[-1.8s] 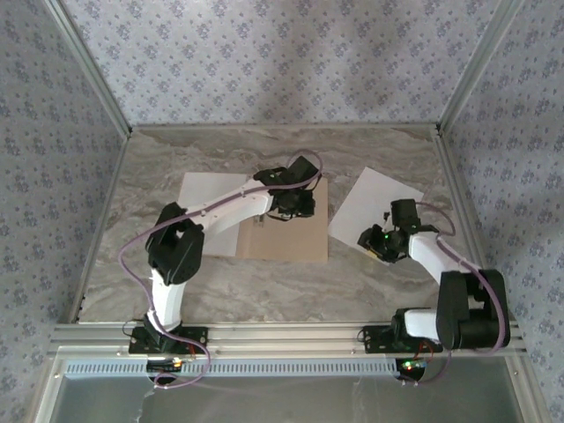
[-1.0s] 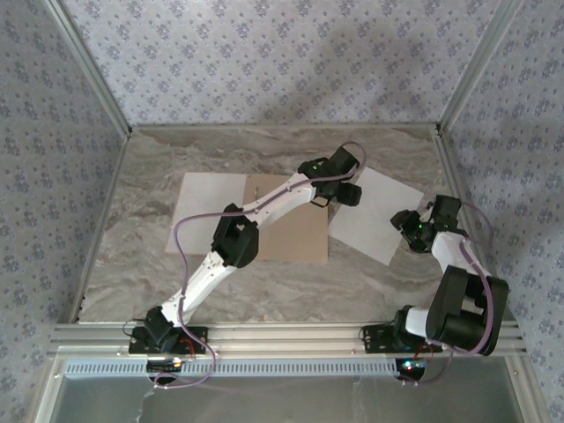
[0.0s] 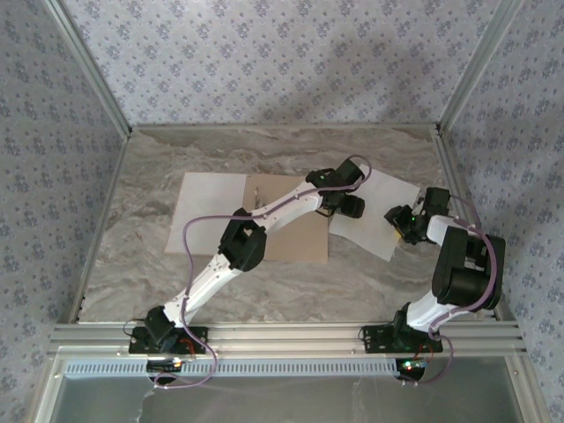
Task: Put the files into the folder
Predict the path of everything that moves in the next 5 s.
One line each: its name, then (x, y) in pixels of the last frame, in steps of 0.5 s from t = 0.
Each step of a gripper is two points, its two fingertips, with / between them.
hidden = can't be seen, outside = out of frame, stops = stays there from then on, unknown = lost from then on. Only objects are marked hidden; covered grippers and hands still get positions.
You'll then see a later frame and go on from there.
white paper sheet: (375, 211) (375, 211) (375, 210) (375, 209) (374, 210) (369, 210) (360, 208) (350, 203) (341, 194) (331, 173) (329, 168)
robot's left gripper: (339, 208)/(356, 212) (339, 208)/(360, 212) (341, 209)/(360, 211) (344, 214)/(360, 215) (346, 219)/(358, 218) (344, 222)/(353, 220) (336, 214)/(343, 211) (332, 206)/(337, 203) (325, 202)/(330, 199) (319, 184)/(323, 181) (322, 186)/(327, 182)
robot's right gripper: (387, 218)/(395, 229) (386, 217)/(394, 228) (380, 217)/(388, 227) (377, 216)/(385, 227) (375, 216)/(383, 227) (374, 208)/(381, 221) (372, 200)/(374, 216) (373, 194)/(370, 212) (376, 187)/(372, 204) (350, 196)/(347, 214) (344, 180)/(337, 193)

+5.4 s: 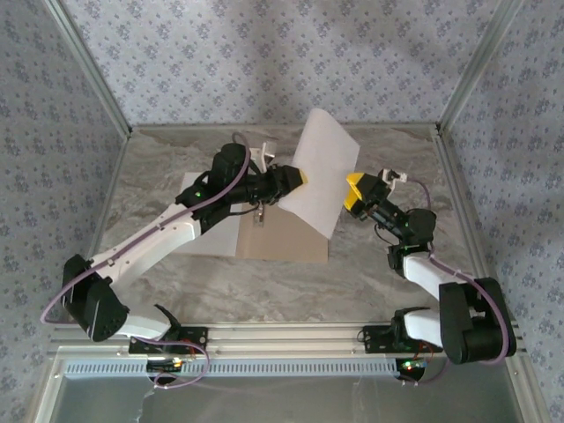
white paper sheet: (320, 172) (322, 173) (325, 175) (328, 175) (333, 175) (341, 182) (327, 191) (296, 182) (285, 203) (287, 212) (290, 216)
robot's left gripper: (302, 184)/(306, 180) (300, 187)/(305, 182) (302, 189)/(307, 185) (305, 187)/(310, 183) (303, 189)/(314, 180) (265, 189)/(283, 176) (231, 204)/(250, 188) (222, 205)/(241, 188) stops
robot's right gripper: (348, 176)/(339, 186) (348, 174)/(341, 182) (344, 177)/(339, 182) (342, 179)/(339, 183) (338, 183)/(338, 184) (347, 186)/(347, 186) (336, 194)/(337, 194) (293, 172)/(293, 173) (300, 205)/(301, 206) (304, 214)/(305, 214) (307, 220)/(307, 220)

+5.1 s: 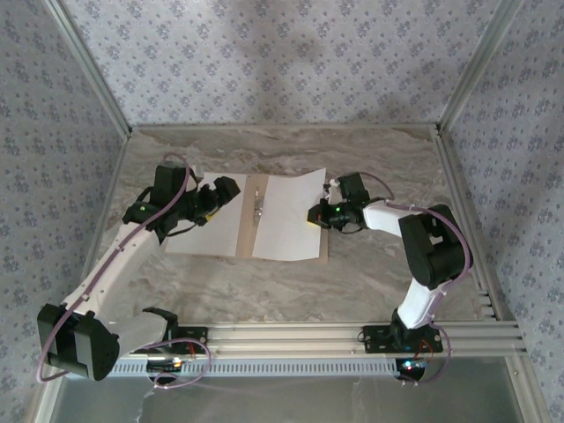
robot's right gripper: (307, 219)/(307, 219) (307, 219)/(307, 219) (305, 216)/(305, 216) (304, 216)/(304, 216) (304, 215)/(304, 215) (301, 213)/(308, 216) (301, 214)/(314, 219) (301, 217)/(314, 221) (302, 214)/(316, 218) (302, 212)/(317, 216) (303, 214)/(322, 219)

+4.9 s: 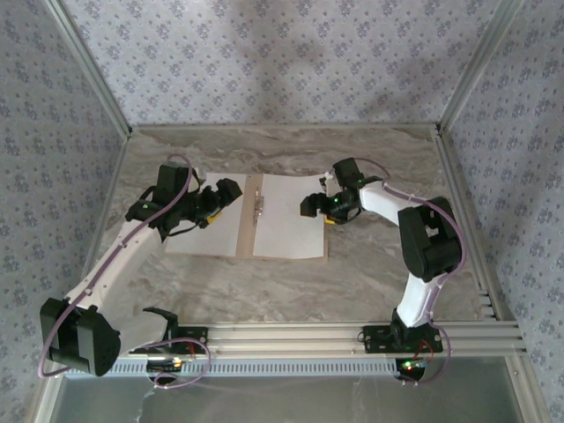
white paper sheet: (290, 216) (291, 218) (291, 218) (291, 218) (291, 218) (292, 219) (293, 220) (293, 220) (293, 220) (293, 220) (315, 219)
brown folder with metal clip: (250, 217) (250, 217) (250, 217) (250, 217) (250, 217) (251, 217) (252, 218) (252, 218) (252, 218) (253, 218) (274, 216)
robot's left gripper: (221, 212)/(240, 194) (220, 211)/(240, 194) (230, 186)/(254, 180) (249, 179)/(269, 175) (260, 185)/(277, 180) (263, 194)/(279, 188) (263, 199)/(278, 193) (233, 194)/(251, 187) (181, 216)/(202, 205) (185, 226)/(206, 216) (207, 223)/(227, 217)
robot's right gripper: (302, 214)/(321, 219) (309, 210)/(329, 215) (320, 197)/(339, 201) (319, 209)/(333, 214) (313, 212)/(326, 217) (312, 212)/(326, 218) (312, 212)/(325, 218) (310, 217)/(324, 223) (305, 218)/(321, 223) (304, 221)/(320, 226) (297, 215)/(314, 219)

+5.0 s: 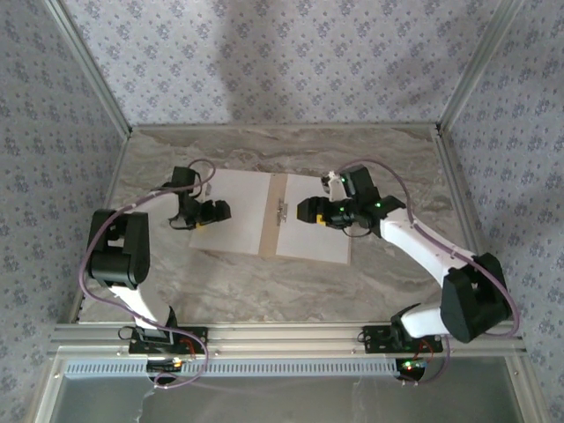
white paper sheet: (315, 219) (339, 214) (345, 211) stops
brown folder with metal clip: (274, 216) (298, 214) (303, 213) stops
robot's left gripper: (207, 223)/(228, 217) (232, 227)/(252, 223) (242, 231)/(262, 227) stops
robot's right gripper: (297, 215)/(314, 219) (296, 200)/(315, 203) (302, 206)/(320, 209) (308, 205)/(319, 207) stops

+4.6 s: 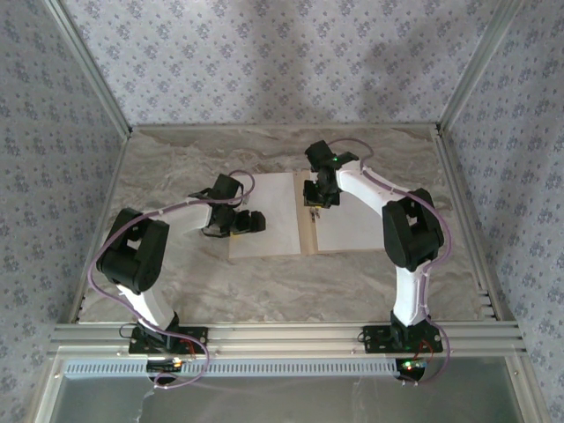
robot's right gripper: (310, 205)/(316, 205) (311, 206)/(316, 206) (312, 207)/(315, 207) (313, 208)/(315, 208) (313, 209)/(314, 209) (314, 211)/(315, 211) (314, 214)/(314, 214) (314, 217)/(314, 217) stops

